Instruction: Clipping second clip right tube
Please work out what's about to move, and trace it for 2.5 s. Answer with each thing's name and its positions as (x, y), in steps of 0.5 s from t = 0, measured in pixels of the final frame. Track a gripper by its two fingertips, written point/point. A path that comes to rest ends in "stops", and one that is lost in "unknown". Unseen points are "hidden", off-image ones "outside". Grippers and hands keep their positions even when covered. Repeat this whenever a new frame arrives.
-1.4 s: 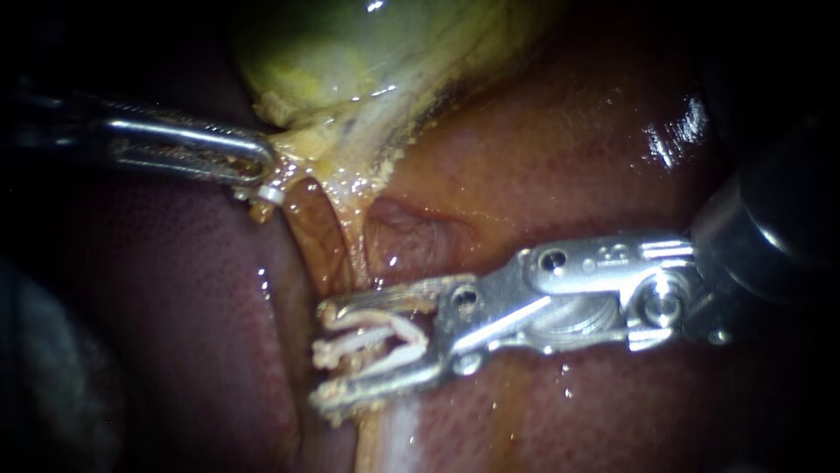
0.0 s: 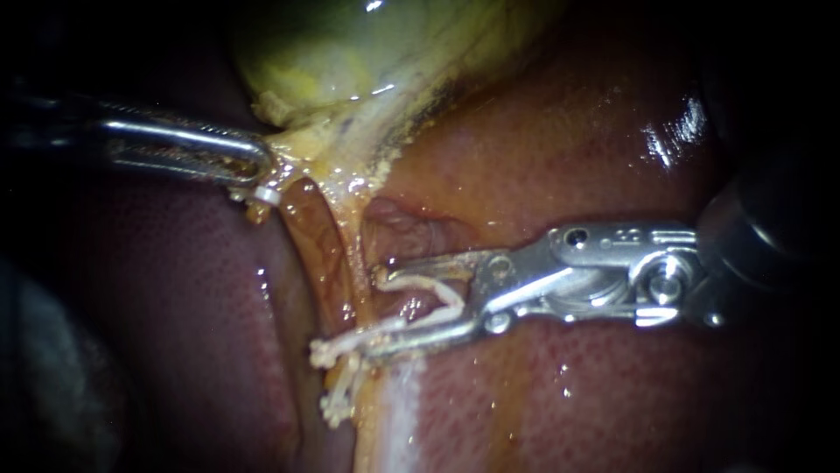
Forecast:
white surgical clip: (420, 309) (381, 324) (342, 339) (314, 357) (310, 355) (308, 342)
thin reddish tissue tube: (360, 286) (352, 286) (344, 286) (327, 292) stops
right gripper: (377, 276)/(364, 357) (337, 293)/(325, 369) (298, 311)/(286, 380) (262, 332)/(251, 403) (257, 342)/(248, 386) (252, 339)/(248, 355)

